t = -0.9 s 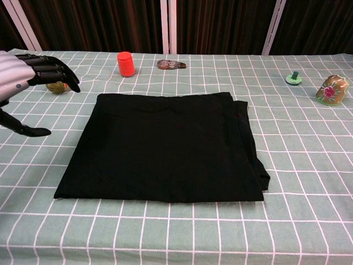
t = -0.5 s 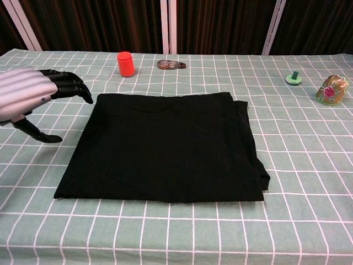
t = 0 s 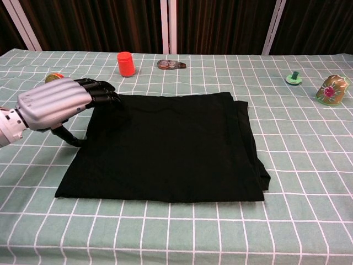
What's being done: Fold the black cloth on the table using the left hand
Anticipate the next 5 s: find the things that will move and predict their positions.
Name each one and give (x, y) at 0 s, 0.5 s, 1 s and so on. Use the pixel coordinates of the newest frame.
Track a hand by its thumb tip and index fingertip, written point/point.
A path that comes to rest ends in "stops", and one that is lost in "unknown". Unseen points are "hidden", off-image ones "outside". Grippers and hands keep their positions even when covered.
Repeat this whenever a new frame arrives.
black cloth: (164, 148) (185, 148) (176, 148) (135, 143) (67, 132) (86, 121) (116, 119) (134, 117) (138, 116) (139, 117) (142, 123)
five-fingered robot hand: (89, 144)/(121, 108) (114, 149)/(147, 111) (105, 150)/(136, 117) (62, 140)/(100, 108) (0, 113)/(22, 84) (42, 92)/(77, 68) (86, 93)/(115, 72) (128, 87)/(150, 56) (129, 96)/(143, 57) (147, 115)/(157, 87) (163, 134)/(172, 103)

